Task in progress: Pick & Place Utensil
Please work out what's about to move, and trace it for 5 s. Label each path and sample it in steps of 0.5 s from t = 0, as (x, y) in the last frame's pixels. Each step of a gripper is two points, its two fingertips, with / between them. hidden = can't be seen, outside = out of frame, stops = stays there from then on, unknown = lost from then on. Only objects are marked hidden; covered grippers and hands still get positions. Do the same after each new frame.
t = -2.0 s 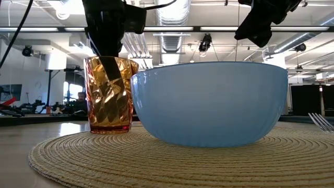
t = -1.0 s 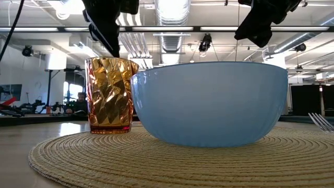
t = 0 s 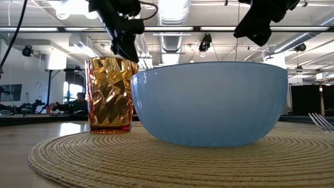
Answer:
robot's left gripper: (135, 63)/(136, 61) (137, 88)/(136, 87) (141, 100)/(140, 99) (147, 107)/(146, 107) (148, 113)/(148, 114) (146, 121)/(147, 122) (144, 122)/(144, 122) (140, 117)/(140, 117) (130, 92)/(130, 92) (113, 55)/(113, 55) (97, 42)/(97, 42)
robot's right gripper: (235, 33)/(235, 36) (236, 35)/(235, 37) (237, 37)/(236, 40) (237, 37)/(236, 40) (237, 37)/(236, 40) (237, 37)/(236, 40) (237, 37)/(236, 39) (237, 37)/(236, 40) (239, 39)/(238, 42) stops

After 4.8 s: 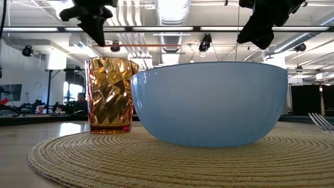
orange straw: (137, 45) (127, 40) (133, 29) (139, 27) (147, 23) (151, 9) hidden hidden hidden (185, 4) (186, 14)
robot's left gripper: (102, 44)/(102, 44) (91, 35)/(91, 35) (94, 18)/(94, 18) (101, 21)/(101, 21) (108, 22)/(108, 22) outside outside outside outside outside outside
robot's right gripper: (239, 39)/(238, 42) (238, 39)/(238, 42) (238, 39)/(237, 41) (231, 30)/(231, 32) outside outside outside outside/(166, 5) outside/(167, 2) outside (175, 15)/(175, 15)

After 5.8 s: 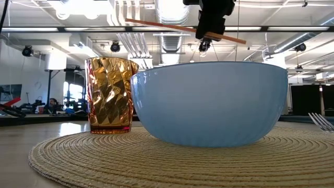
orange straw: (186, 29) (200, 14) (221, 10) (206, 10) (184, 13) (170, 15) (158, 18) (153, 18) (153, 22) (153, 26) (139, 25)
robot's right gripper: (198, 37)/(198, 37) (211, 23)/(211, 23) (210, 6)/(210, 6) (197, 2)/(197, 2) (176, 7)/(176, 7) (154, 15)/(154, 15) (147, 19)/(147, 19) (147, 20)/(147, 20) (148, 23)/(148, 23) (153, 11)/(154, 21) outside/(190, 12)

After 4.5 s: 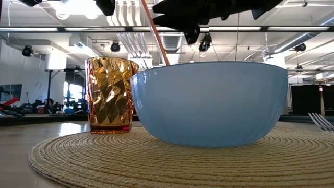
orange straw: (153, 26) (139, 25) (117, 10) (114, 20) (116, 40) (119, 60) (118, 64) (118, 64) (117, 65) (113, 66) (108, 67)
robot's left gripper: outside outside outside outside outside (133, 15)/(133, 15) (131, 24)/(131, 24) (131, 25)/(131, 23) (131, 25)/(131, 18) (122, 34)/(123, 28) (108, 43)/(109, 37)
robot's right gripper: (153, 11)/(154, 21) outside/(190, 12) (199, 5)/(196, 15) (197, 3)/(195, 13) (198, 4)/(195, 19) (206, 11)/(202, 25) (216, 12)/(211, 26) (236, 18)/(230, 32) (249, 21)/(243, 35) stops

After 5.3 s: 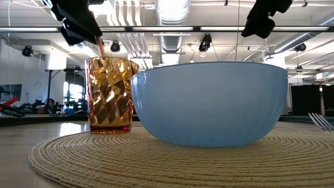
robot's left gripper: (102, 42)/(102, 35) (86, 50)/(85, 42) (75, 39)/(74, 31) (69, 2)/outside outside outside outside outside outside outside outside
robot's right gripper: (248, 21)/(243, 35) (248, 21)/(243, 35) (249, 21)/(244, 36) (250, 23)/(246, 37) (250, 24)/(248, 40) (264, 49)/(268, 59) (294, 57)/(297, 65) (326, 72)/(328, 79) (317, 95)/(324, 102) (318, 117)/(324, 121) (315, 126)/(320, 131)

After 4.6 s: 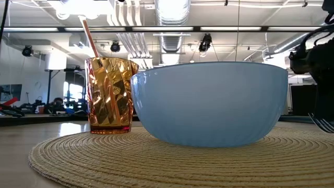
metal fork: (326, 125) (325, 125) (325, 124) (323, 107) (314, 66) (304, 27) (286, 7) hidden hidden hidden hidden
robot's right gripper: (317, 120)/(324, 124) (313, 126)/(317, 132) (316, 130)/(317, 132) (314, 123)/(314, 123) (282, 67)/(282, 67) (257, 21)/(257, 21) outside outside outside outside outside

